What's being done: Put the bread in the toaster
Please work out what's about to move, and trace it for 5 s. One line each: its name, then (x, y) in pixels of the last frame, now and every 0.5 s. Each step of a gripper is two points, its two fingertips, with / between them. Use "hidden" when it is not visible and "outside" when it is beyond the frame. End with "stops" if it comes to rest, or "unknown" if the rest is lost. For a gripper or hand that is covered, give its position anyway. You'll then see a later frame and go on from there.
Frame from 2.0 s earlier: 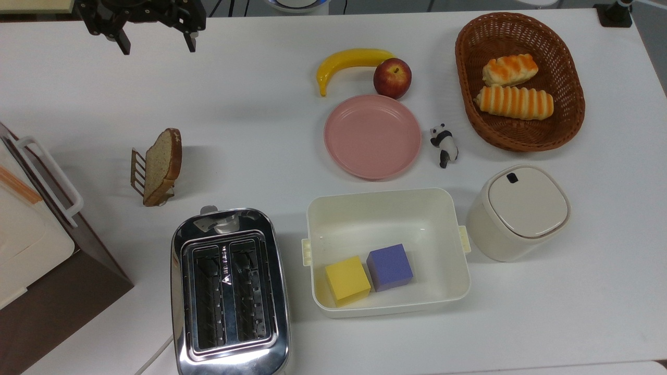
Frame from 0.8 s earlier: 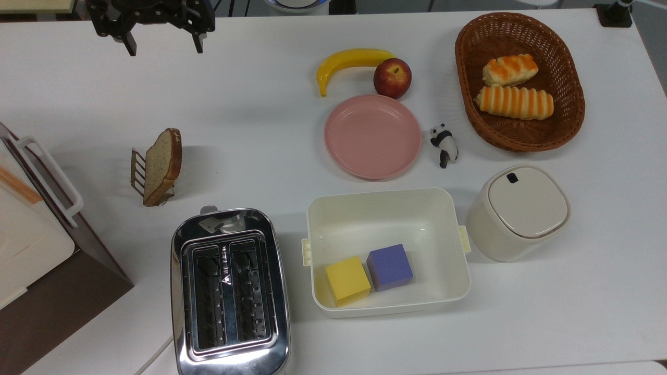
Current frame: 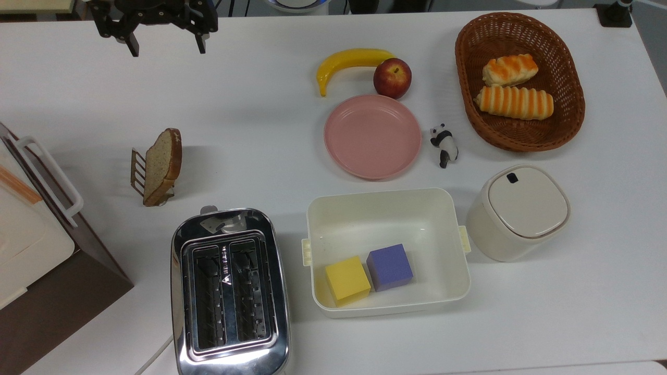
slice of bread: (163, 167) (163, 167) (163, 167) (163, 167) (163, 167) (163, 167) (163, 167) (163, 167) (163, 167) (158, 166) (145, 161)
gripper: (139, 52)/(200, 49) (137, 51)/(198, 49) (140, 67)/(198, 66) (142, 104)/(195, 103) (142, 113)/(195, 112) (143, 115)/(195, 114) (142, 116)/(194, 115) (147, 126)/(198, 124) (162, 136)/(194, 134) (170, 135)/(176, 135) (146, 121)/(152, 121)

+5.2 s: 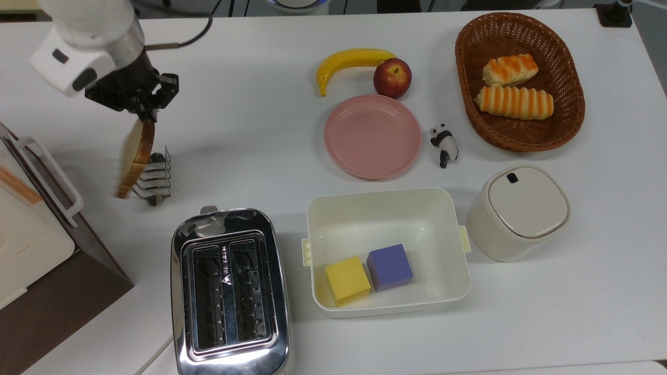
slice of bread: (137, 156) (138, 170) (130, 197) (150, 224) (185, 248) (200, 260) (201, 263) (200, 275) (204, 299) stops
gripper: (147, 118)/(154, 117) (153, 126)/(160, 125) (153, 150)/(160, 149) (183, 173)/(188, 172) (208, 197)/(212, 196) (225, 211)/(229, 211) (227, 213)/(231, 212) (191, 211)/(201, 210) (179, 210)/(203, 207) (174, 180)/(216, 173) (159, 102)/(207, 94)

